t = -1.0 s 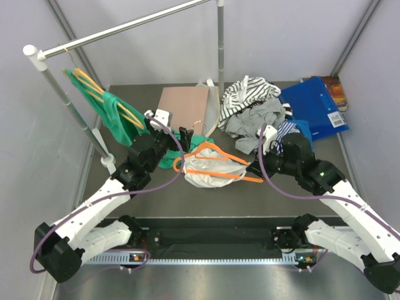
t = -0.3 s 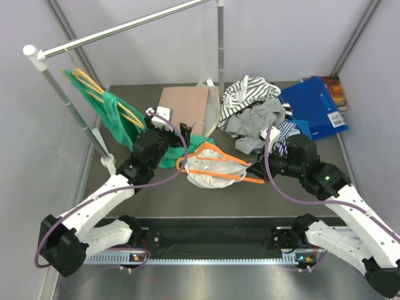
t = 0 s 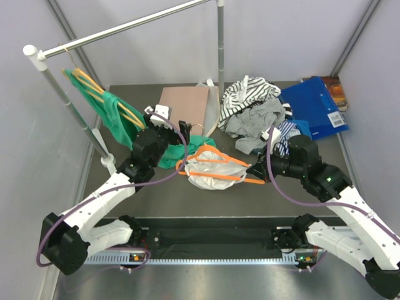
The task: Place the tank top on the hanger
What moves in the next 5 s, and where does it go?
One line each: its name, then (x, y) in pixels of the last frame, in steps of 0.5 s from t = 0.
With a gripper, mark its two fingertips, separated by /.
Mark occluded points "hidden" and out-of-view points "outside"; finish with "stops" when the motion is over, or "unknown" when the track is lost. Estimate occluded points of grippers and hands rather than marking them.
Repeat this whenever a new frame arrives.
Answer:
orange hanger: (215, 163) (215, 163) (213, 163) (219, 155) (234, 134) (224, 105) (188, 74) (151, 51) (126, 65) (121, 72) (123, 78)
white tank top: (214, 171) (214, 171) (213, 173) (215, 171) (236, 160) (239, 145) (209, 122) (181, 106) (164, 115) (160, 118) (160, 124)
robot's left gripper: (168, 120)/(190, 124) (170, 118)/(192, 122) (172, 117)/(193, 119) (167, 120)/(189, 122) (153, 129)/(176, 129) (145, 134)/(169, 132) (150, 138)/(173, 138) (156, 138)/(178, 140) (161, 140)/(182, 143) (161, 141)/(183, 145) (161, 145)/(182, 149)
robot's right gripper: (247, 169)/(248, 169) (246, 169)/(246, 169) (244, 169)/(244, 169) (247, 161)/(247, 161) (267, 138)/(267, 138) (254, 107)/(254, 107) (222, 71)/(222, 71) (188, 55)/(188, 55) (154, 67)/(155, 67) (149, 72)/(150, 72) (149, 85)/(153, 80)

